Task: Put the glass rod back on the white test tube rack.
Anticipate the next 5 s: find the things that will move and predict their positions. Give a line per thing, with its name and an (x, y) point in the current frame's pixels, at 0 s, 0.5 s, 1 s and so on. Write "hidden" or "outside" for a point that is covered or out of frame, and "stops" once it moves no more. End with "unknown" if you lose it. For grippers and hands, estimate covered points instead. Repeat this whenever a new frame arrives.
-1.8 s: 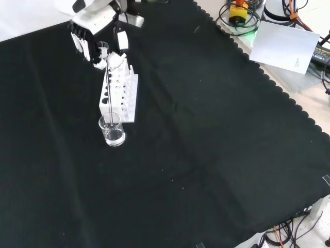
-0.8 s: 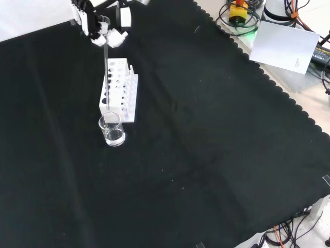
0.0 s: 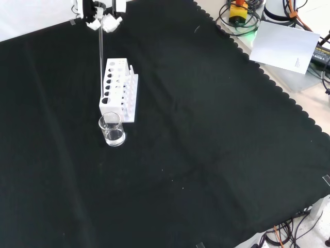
glass rod: (101, 58) (98, 49) (97, 40) (104, 28) (109, 27) (115, 25) (120, 32) (118, 38) (115, 43) (113, 46) (114, 47)
robot's hand: (98, 29) (93, 19) (92, 9) outside outside outside outside (119, 7) (112, 17) stops

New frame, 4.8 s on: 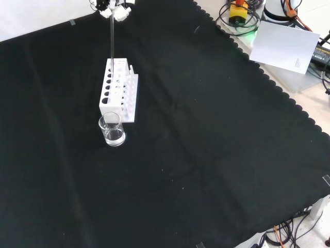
glass rod: (112, 46) (115, 48) (118, 51) (119, 53) (119, 59) (119, 65) (119, 71) (118, 73) (118, 76) stops
robot's hand: (109, 17) (112, 19) (115, 23) (115, 25) (116, 32) (115, 37) (115, 45) (115, 48) (113, 52) (112, 55) (112, 56)

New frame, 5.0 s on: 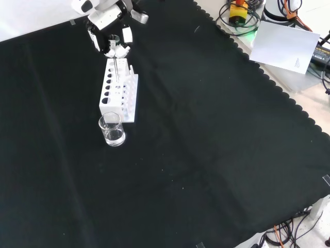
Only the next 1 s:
robot's hand: (112, 56) (110, 49) (107, 48)

